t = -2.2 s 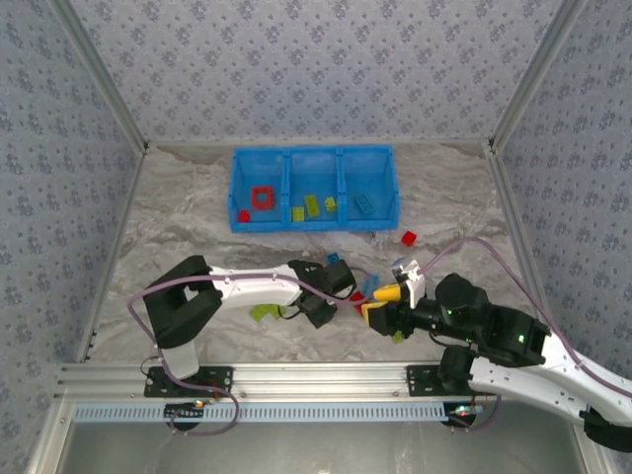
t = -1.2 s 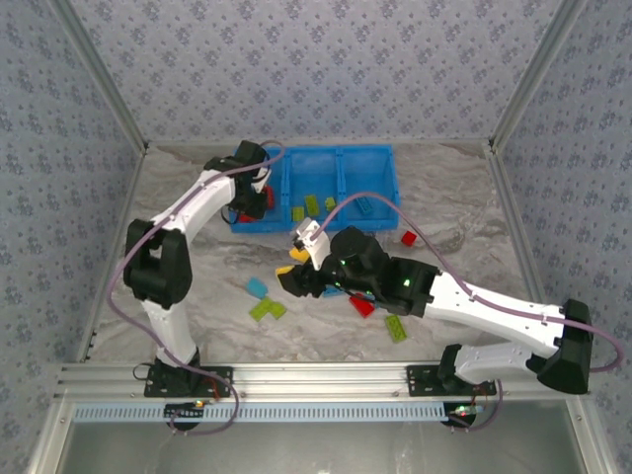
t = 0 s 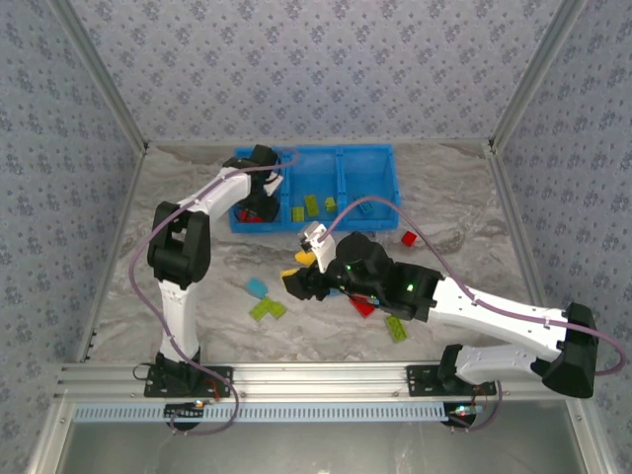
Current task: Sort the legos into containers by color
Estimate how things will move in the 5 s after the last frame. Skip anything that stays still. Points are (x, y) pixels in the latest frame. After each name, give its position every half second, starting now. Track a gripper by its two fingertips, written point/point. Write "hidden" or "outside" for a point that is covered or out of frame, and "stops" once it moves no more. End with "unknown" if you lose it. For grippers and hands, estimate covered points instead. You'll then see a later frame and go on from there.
light blue lego brick: (256, 287) hidden hidden hidden (256, 287) (256, 287) (256, 287) hidden hidden (316, 213) hidden
robot's left gripper: (254, 211)/(268, 217) (235, 192)/(253, 196) (240, 249)/(260, 249) (231, 266)/(251, 265) (203, 273)/(221, 271) (210, 274)/(228, 272) (213, 273)/(231, 272) (215, 273)/(234, 272) (229, 270)/(248, 272) (301, 243)/(322, 249) (326, 232)/(346, 239)
robot's right gripper: (283, 274)/(297, 258) (291, 268)/(307, 253) (327, 255)/(346, 245) (280, 298)/(296, 282) (247, 298)/(260, 280) (249, 299)/(264, 279) (254, 296)/(265, 272) (249, 291)/(257, 274) (261, 281)/(266, 273) (342, 201)/(351, 198) (358, 196)/(367, 195)

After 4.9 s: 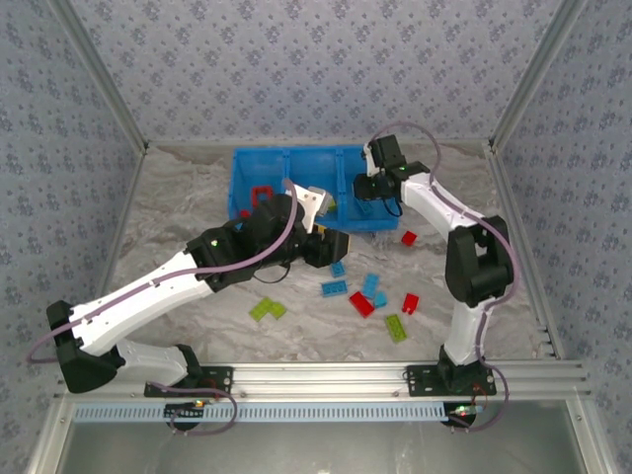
small green lego brick: (278, 310) (278, 310) (278, 310) (278, 310) hidden hidden hidden hidden hidden hidden (326, 194)
robot's left gripper: (326, 232)/(346, 239) (326, 232)/(346, 239) (323, 234)/(344, 240) (296, 251)/(318, 254) (255, 310)/(278, 303) (267, 317)/(286, 302) (272, 317)/(284, 307) (295, 269)/(305, 263) (309, 194)/(319, 191) (313, 192)/(323, 190) (312, 196)/(327, 193)
robot's right gripper: (359, 190)/(368, 189) (354, 204)/(364, 204) (354, 200)/(369, 199) (350, 198)/(366, 190) (341, 304)/(354, 287) (322, 321)/(334, 302) (324, 318)/(337, 300) (331, 299)/(346, 283) (330, 244)/(350, 234) (333, 242)/(353, 234) (334, 246)/(355, 238)

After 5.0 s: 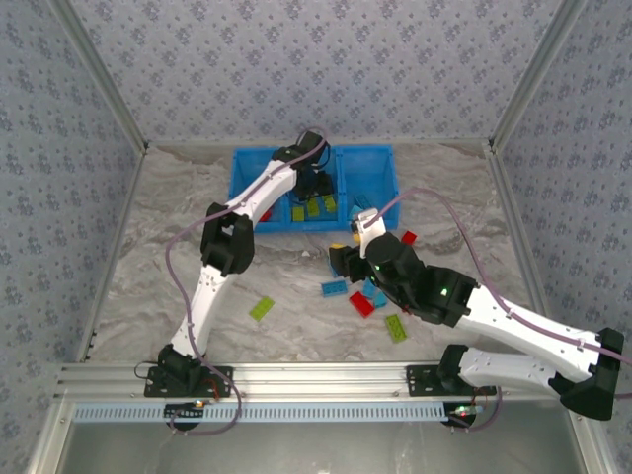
blue rectangular lego brick: (370, 285) (370, 285) (370, 285) (370, 285) (370, 285) (371, 285) hidden hidden (380, 209) stops
robot's left gripper: (312, 196)/(327, 193) (295, 160)/(311, 155) (303, 232)/(320, 238) (312, 277)/(327, 287) (317, 278)/(333, 288) (317, 278)/(333, 288) (326, 261)/(343, 271) (328, 253)/(346, 264) (326, 259)/(344, 270) (325, 267)/(345, 270) (335, 304)/(357, 295)
robot's right gripper: (334, 246)/(354, 238) (353, 248)/(374, 242) (379, 252)/(399, 252) (367, 265)/(392, 267) (363, 273)/(384, 278) (365, 277)/(375, 280) (375, 219)/(385, 220) (373, 185)/(382, 184) (372, 199)/(387, 196) (371, 167)/(388, 166) (381, 262)/(396, 254)

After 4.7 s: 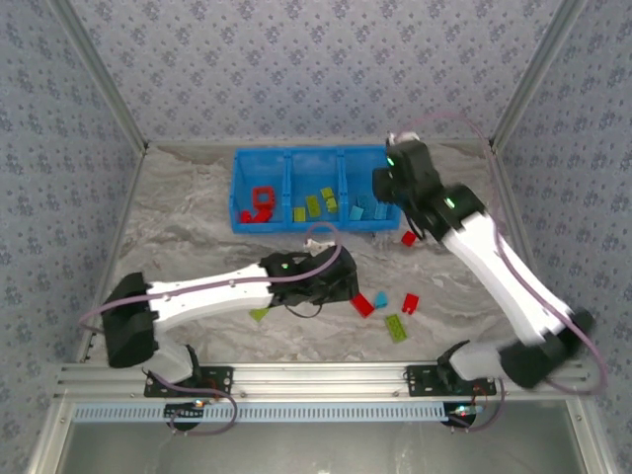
long red lego brick: (361, 304) (361, 304) (362, 305) (329, 273) (279, 225) (264, 206) (273, 206) (275, 211) stops
robot's left gripper: (330, 288)/(350, 285) (344, 308)/(364, 296) (352, 308)/(366, 297) (348, 297)/(358, 291) (256, 214)/(266, 210) (266, 201)/(274, 198) (269, 204)/(277, 201) (267, 207)/(279, 202) (254, 188)/(266, 184) (240, 229)/(254, 228) (242, 266)/(255, 266)
robot's right gripper: (381, 176)/(397, 175) (382, 297)/(394, 288) (380, 300)/(391, 291) (380, 300)/(390, 292) (316, 301)/(326, 287) (228, 269)/(244, 252) (224, 261)/(240, 246) (231, 259)/(248, 244) (250, 258)/(267, 243) (307, 261)/(325, 251) (320, 264)/(342, 255)

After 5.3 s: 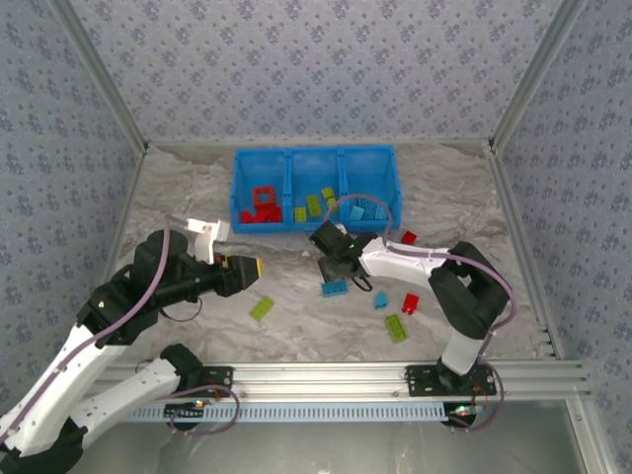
robot's left gripper: (250, 262)/(263, 264) (260, 262)/(272, 264) (297, 252)/(310, 258) (329, 245)/(344, 250) (343, 247)/(358, 253) (355, 250)/(371, 255) (392, 250)/(408, 257) (398, 237)/(415, 245) (394, 239)/(413, 249) (400, 236)/(409, 240) (397, 247)/(404, 250)
robot's right gripper: (330, 269)/(352, 262) (331, 268)/(342, 264) (348, 235)/(358, 233) (357, 181)/(366, 182) (349, 186)/(363, 188) (366, 161)/(377, 162) (425, 234)/(443, 235) (432, 273)/(451, 274) (431, 271)/(452, 273) (430, 272)/(450, 274) (422, 268)/(441, 266)

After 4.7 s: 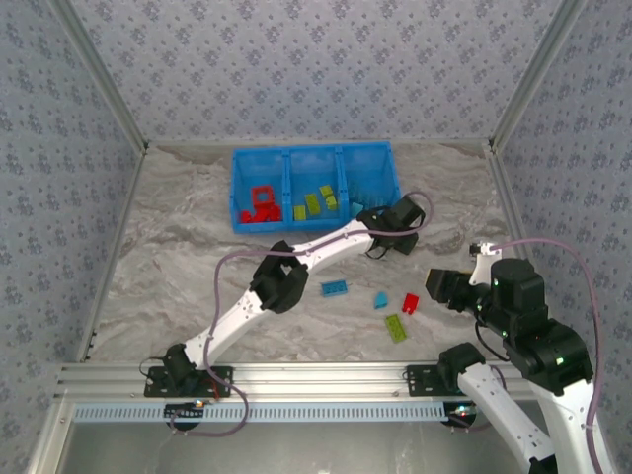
robot's left gripper: (402, 238)/(409, 241) (370, 237)/(378, 239) (262, 204)/(270, 202) (267, 186)/(274, 182) (269, 183)/(279, 177) (265, 183)/(277, 176) (219, 191)/(235, 182) (193, 244)/(211, 236) (193, 257)/(210, 250) (197, 262)/(213, 254) (192, 316)/(208, 307)
robot's right gripper: (429, 272)/(449, 273) (412, 264)/(429, 259) (321, 277)/(336, 262) (293, 267)/(309, 252) (270, 249)/(288, 235) (261, 255)/(280, 239) (248, 284)/(266, 259) (278, 328)/(284, 302) (263, 316)/(269, 290) (256, 296)/(264, 279) (263, 292)/(272, 279)

